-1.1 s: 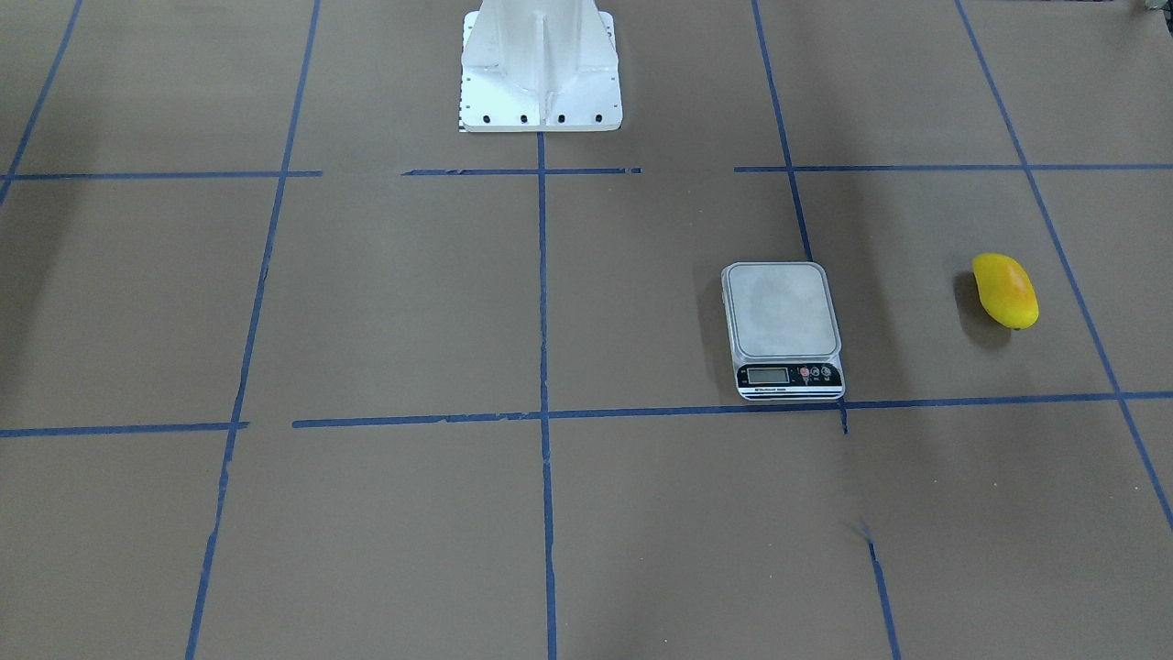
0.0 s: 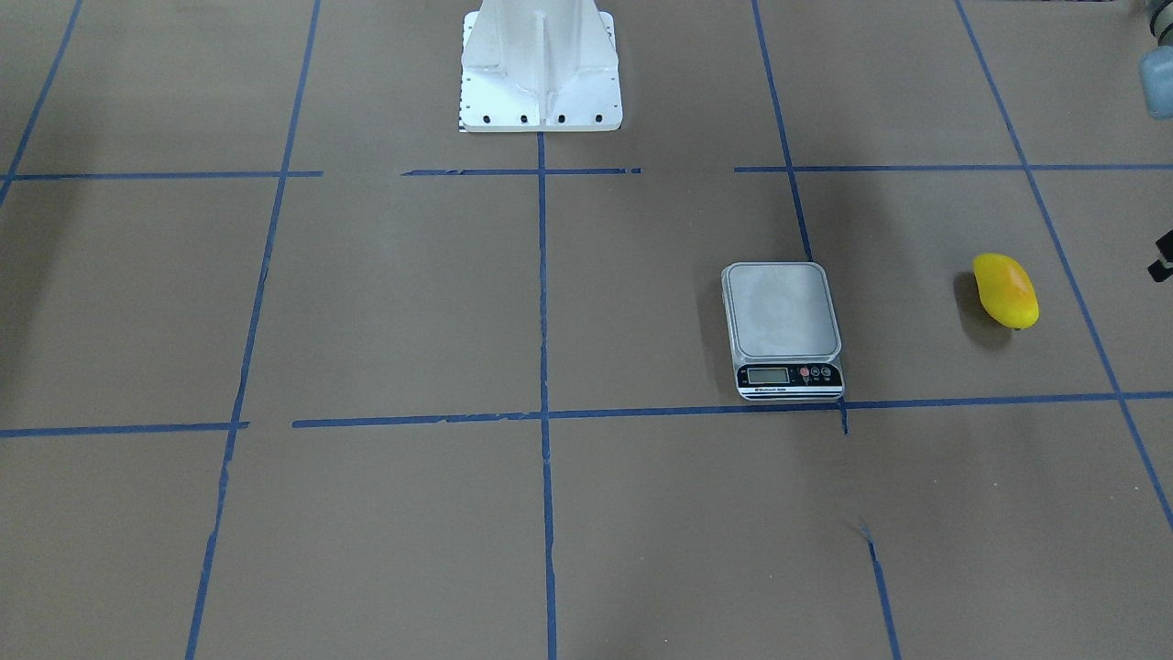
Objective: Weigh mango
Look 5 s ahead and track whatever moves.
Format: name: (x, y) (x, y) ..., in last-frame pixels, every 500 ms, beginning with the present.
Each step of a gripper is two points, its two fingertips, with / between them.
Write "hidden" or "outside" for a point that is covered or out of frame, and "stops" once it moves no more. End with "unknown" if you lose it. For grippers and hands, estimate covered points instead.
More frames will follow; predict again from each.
yellow mango: (1004, 292) (1004, 292) (1004, 292) (1004, 291) (1002, 277) (999, 262) (994, 248) (917, 271) (840, 294) (788, 310) (788, 310)
robot's left gripper: outside/(1154, 274) (1081, 292)/(1022, 295) (1041, 298)/(987, 300) (1033, 287)/(980, 288) (1021, 284)/(970, 285) (1007, 265)/(972, 263) (1006, 242)/(968, 242) (916, 272)/(875, 275) (827, 300)/(787, 303) (803, 302)/(765, 304) (829, 296)/(768, 298)

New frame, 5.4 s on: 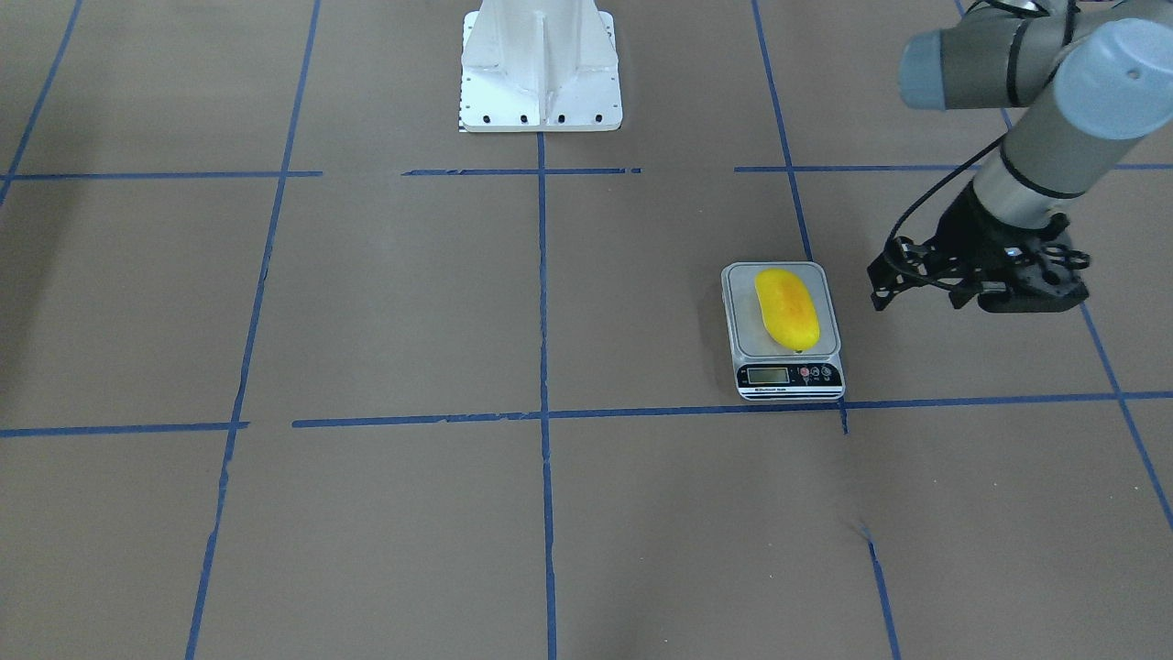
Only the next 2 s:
robot's left gripper: (949, 303)/(877, 304) outside/(1147, 280) outside stops

